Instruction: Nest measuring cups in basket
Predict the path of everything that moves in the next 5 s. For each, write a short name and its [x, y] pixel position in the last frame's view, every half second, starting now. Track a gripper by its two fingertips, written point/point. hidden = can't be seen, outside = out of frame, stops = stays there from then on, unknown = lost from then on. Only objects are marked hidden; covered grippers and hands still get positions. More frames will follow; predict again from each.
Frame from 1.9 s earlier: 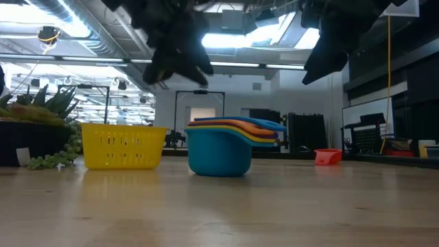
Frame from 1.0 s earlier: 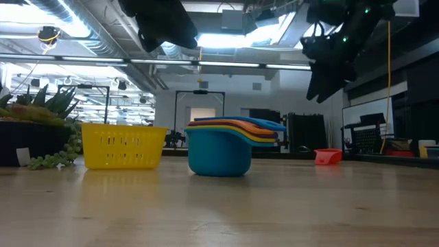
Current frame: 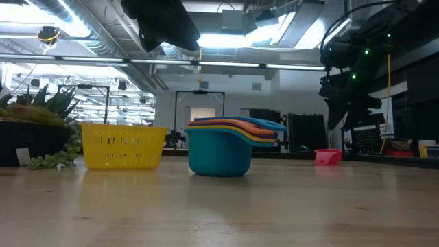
red measuring cup: [328, 156] [328, 156] [328, 156] [328, 156] [328, 157] [328, 157] [312, 131] [285, 87] [266, 41] [255, 34] [245, 75]
robot's left gripper: [196, 47]/[196, 40] [196, 47]/[196, 40] [196, 48]/[196, 40] [196, 48]/[196, 40] [198, 47]/[199, 40] outside [139, 10]/[133, 1] [129, 44]/[122, 34] [139, 52]/[133, 44] stops
robot's right gripper: [330, 130]/[344, 131] [331, 146]/[347, 147] [327, 159]/[339, 159] [330, 158]/[336, 159] [331, 158]/[335, 159] [331, 159]/[334, 159] [327, 158]/[327, 158] [285, 120]/[285, 120] [248, 46]/[248, 47] [224, 43]/[224, 44] [218, 89]/[218, 90]

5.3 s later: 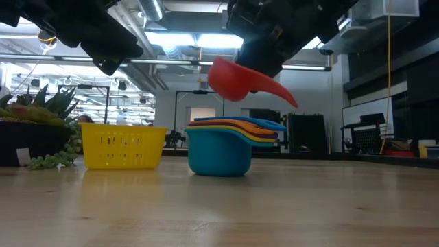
red measuring cup: [244, 80] [241, 96] [237, 112] [235, 124] stops
robot's right gripper: [218, 89]/[217, 90] [218, 88]/[216, 93] [242, 64]/[237, 73] [371, 35]/[358, 54] outside outside outside outside outside outside outside

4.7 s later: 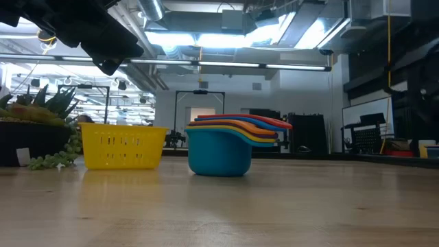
green measuring cup: hidden hidden hidden hidden [262, 21] [250, 58] [241, 87] [238, 85] [236, 85] [237, 85] [238, 88]
robot's right gripper: outside outside outside [315, 20]/[314, 22] [236, 30]/[236, 31] [225, 88]/[224, 89] [224, 95]/[224, 96] [221, 91]/[220, 93] stops

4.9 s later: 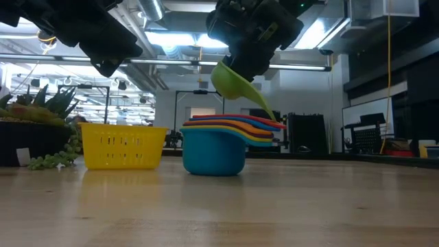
green measuring cup: [238, 86] [240, 95] [243, 104] [241, 113] [233, 120] stops
robot's left gripper: [140, 51]/[135, 42] [140, 51]/[136, 43] [140, 51]/[136, 43] [140, 51]/[136, 43] [140, 51]/[136, 43] [139, 54]/[134, 46] [140, 55]/[135, 46] [147, 52]/[142, 40] [153, 46]/[144, 22] [145, 66]/[150, 33] [161, 96]/[178, 59]
robot's right gripper: [221, 91]/[219, 93] [221, 91]/[219, 93] [222, 91]/[221, 94] [230, 86]/[216, 99] [239, 84]/[225, 100] [296, 65]/[275, 87] [336, 81]/[312, 103] [344, 95]/[319, 115] [319, 98]/[295, 116] [288, 111]/[272, 121] [273, 126]/[261, 133]

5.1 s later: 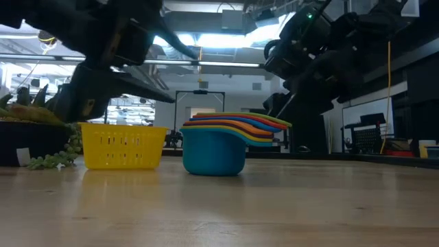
red measuring cup: [229, 125] [229, 125] [229, 125] [228, 125] [214, 123] [201, 123] [194, 123] [191, 122] [189, 120] [185, 116] [189, 114]
green measuring cup: [233, 120] [233, 120] [233, 120] [232, 120] [218, 118] [205, 117] [197, 116] [194, 116] [193, 115] [188, 111] [191, 108]
teal measuring cup: [218, 150] [218, 150] [218, 150] [218, 150] [203, 150] [191, 150] [185, 150] [183, 150] [182, 147] [180, 141] [182, 143]
yellow measuring cup: [220, 142] [220, 142] [220, 142] [220, 142] [205, 142] [194, 142] [187, 141] [185, 141] [183, 139] [180, 133] [184, 135]
purple measuring cup: [222, 138] [222, 138] [222, 138] [222, 138] [207, 137] [196, 137] [188, 137] [186, 137] [185, 134] [181, 129] [185, 129]
orange measuring cup: [223, 133] [223, 133] [223, 133] [223, 133] [209, 133] [198, 132] [190, 132] [187, 132] [186, 130] [182, 124] [187, 124]
blue measuring cup: [226, 128] [226, 128] [226, 128] [226, 128] [211, 128] [199, 127] [192, 127] [189, 127] [187, 125] [183, 120] [188, 119]
robot's left gripper: [171, 99]/[189, 60] [187, 113]/[209, 76] [185, 122]/[207, 88] [190, 125]/[211, 92] [188, 126]/[210, 94] [184, 127]/[207, 92] [174, 128]/[200, 91] [175, 128]/[200, 91] [181, 129]/[205, 95] [189, 133]/[211, 101] [193, 131]/[214, 101]
robot's right gripper: [271, 130]/[258, 136] [269, 132]/[255, 137] [267, 130]/[254, 132] [261, 129]/[248, 131] [247, 143]/[234, 146] [243, 144]/[227, 148] [234, 131]/[218, 136] [237, 136]/[223, 144] [224, 136]/[212, 143] [212, 126]/[203, 133] [211, 126]/[203, 133]

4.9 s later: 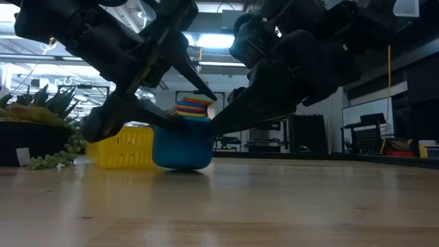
red measuring cup: [189, 114] [189, 115] [188, 113] [186, 111] [185, 108] [184, 106] [179, 87] [166, 62] [152, 37] [137, 56] [146, 80]
green measuring cup: [191, 108] [191, 108] [191, 107] [189, 106] [189, 104] [188, 102] [182, 82] [168, 57] [154, 32] [140, 51] [148, 76]
teal measuring cup: [182, 143] [182, 143] [182, 143] [179, 140] [177, 134] [177, 134] [177, 119] [164, 93] [151, 68] [134, 84] [141, 105]
yellow measuring cup: [184, 134] [184, 135] [183, 134] [181, 132] [179, 126] [179, 126] [177, 110] [164, 85] [151, 59] [135, 76] [142, 97]
purple measuring cup: [185, 129] [185, 130] [184, 129] [182, 127] [180, 121] [180, 121] [178, 104] [165, 79] [151, 54] [136, 71] [143, 93]
orange measuring cup: [187, 124] [187, 125] [186, 123] [184, 121] [182, 117] [182, 116] [178, 98] [165, 73] [151, 48] [136, 66] [144, 89]
blue measuring cup: [188, 119] [188, 119] [186, 118] [185, 116] [183, 112] [183, 111] [179, 93] [165, 68] [152, 43] [137, 61] [145, 84]
robot's left gripper: [193, 131]/[214, 101] [192, 132]/[214, 102] [193, 130]/[212, 104] [196, 126]/[209, 108] [198, 123]/[207, 111] [197, 123]/[206, 111] [198, 101]/[204, 90] [203, 77]/[208, 66] [172, 33]/[176, 22] [155, 67]/[160, 58] [168, 89]/[172, 81]
robot's right gripper: [211, 126]/[203, 133] [212, 126]/[203, 133] [212, 127]/[204, 134] [212, 127]/[203, 133] [211, 126]/[203, 133] [217, 125]/[208, 131] [229, 117]/[217, 123] [224, 108]/[213, 116] stops

